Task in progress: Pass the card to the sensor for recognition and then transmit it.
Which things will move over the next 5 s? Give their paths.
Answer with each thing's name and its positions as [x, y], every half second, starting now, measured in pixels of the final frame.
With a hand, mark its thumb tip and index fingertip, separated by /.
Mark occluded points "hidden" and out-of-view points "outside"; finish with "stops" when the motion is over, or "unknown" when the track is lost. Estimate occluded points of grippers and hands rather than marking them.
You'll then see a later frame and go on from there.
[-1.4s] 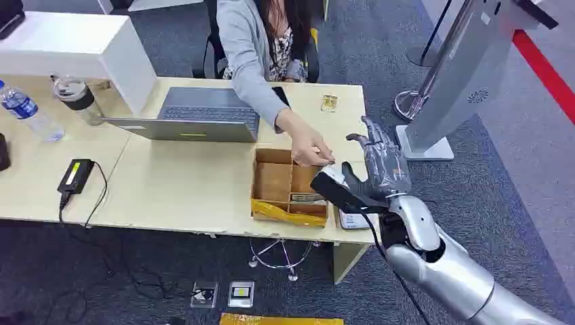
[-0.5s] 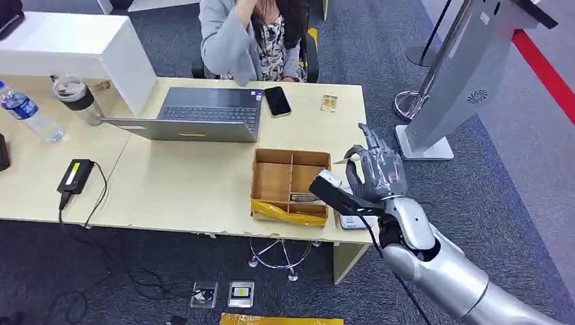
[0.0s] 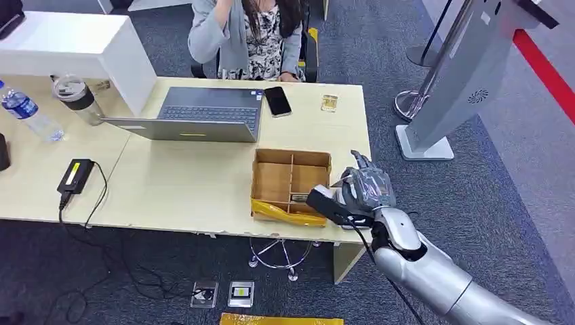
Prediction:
gold card: [342, 180] [347, 190] [351, 200] [356, 208] [363, 207] [366, 197] [355, 152] [321, 143] [321, 124] [319, 115] [318, 115]
five-fingered robot hand: [346, 183]/[343, 177] [350, 193]/[348, 186] [354, 204]/[352, 196] [358, 212]/[357, 203] [365, 210]/[364, 202] [369, 200]/[368, 191] [359, 154]/[356, 147] [322, 152]/[320, 140] [295, 167]/[303, 125] [296, 182]/[314, 127] [313, 199]/[336, 136]
human hand on the left: outside outside outside [255, 84]/[264, 82] [259, 80]/[268, 77] [271, 83]/[279, 83] [316, 110]/[318, 132] [318, 141]/[313, 149] [312, 120]/[308, 127] [292, 91]/[290, 99] [274, 81]/[272, 91]

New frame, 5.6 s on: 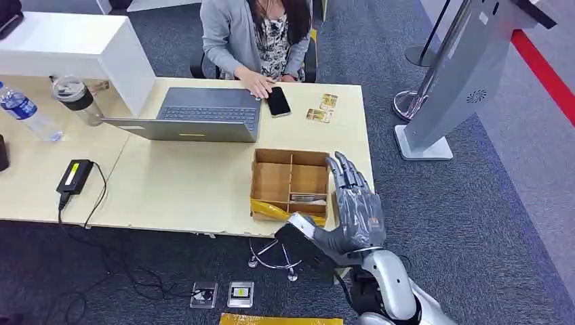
five-fingered robot hand: [303, 218]/[328, 159] [295, 225]/[307, 171] [288, 230]/[290, 177] [289, 232]/[285, 179] [290, 231]/[283, 178] [289, 228]/[280, 176] [288, 226]/[280, 176] [294, 220]/[287, 171] [299, 214]/[296, 165] stops

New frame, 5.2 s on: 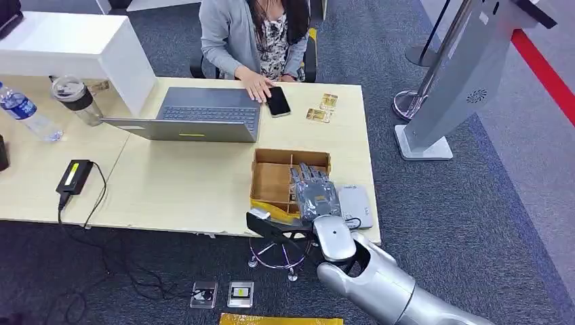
five-fingered robot hand: [299, 215]/[292, 169] [301, 215]/[295, 170] [302, 215]/[296, 171] [303, 215]/[296, 172] [303, 215]/[296, 173] [304, 215]/[298, 173] [306, 214]/[300, 173] [306, 211]/[302, 172] [306, 210]/[302, 176] [306, 205]/[302, 191] [305, 202]/[301, 192]

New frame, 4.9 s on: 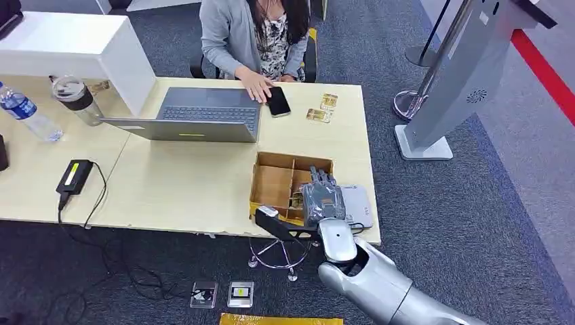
yellow-green card: [304, 198] [303, 194] [303, 184] [302, 171] [302, 158] [301, 146] [299, 137] hidden [308, 133] stops
divided cardboard box: [291, 192] [291, 191] [291, 190] [291, 190] [291, 190] [291, 190] [291, 190] [291, 190] [291, 189] [292, 183] [292, 180]
five-fingered robot hand: [305, 203]/[301, 192] [304, 198]/[300, 187] [303, 187]/[300, 177] [303, 174]/[300, 163] [303, 160]/[301, 149] [300, 149]/[299, 138] [292, 144]/[294, 125] [282, 148]/[305, 100] [360, 141]/[394, 109] [472, 210]/[495, 195] outside
human hand on the left: [274, 84]/[270, 96] [274, 84]/[270, 96] [279, 90]/[271, 106] [286, 99]/[271, 123] [293, 109]/[272, 140] [297, 122]/[281, 149] [298, 132]/[294, 149] [297, 120]/[296, 130] [296, 124]/[295, 134] [294, 139]/[298, 153] [303, 126]/[303, 139]

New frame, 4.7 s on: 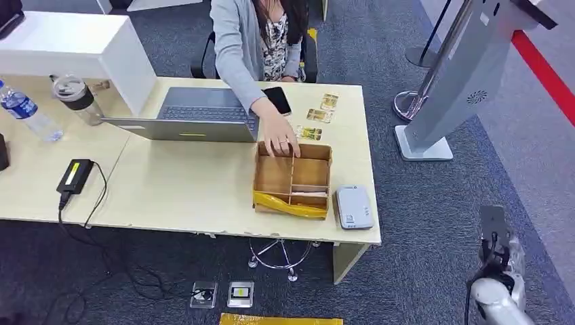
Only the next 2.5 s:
human hand on the left: [295, 140]/[298, 156] [308, 117]/[305, 127] [290, 77]/[288, 83] [270, 79]/[268, 84] [251, 81]/[248, 86] [231, 83]/[227, 88]

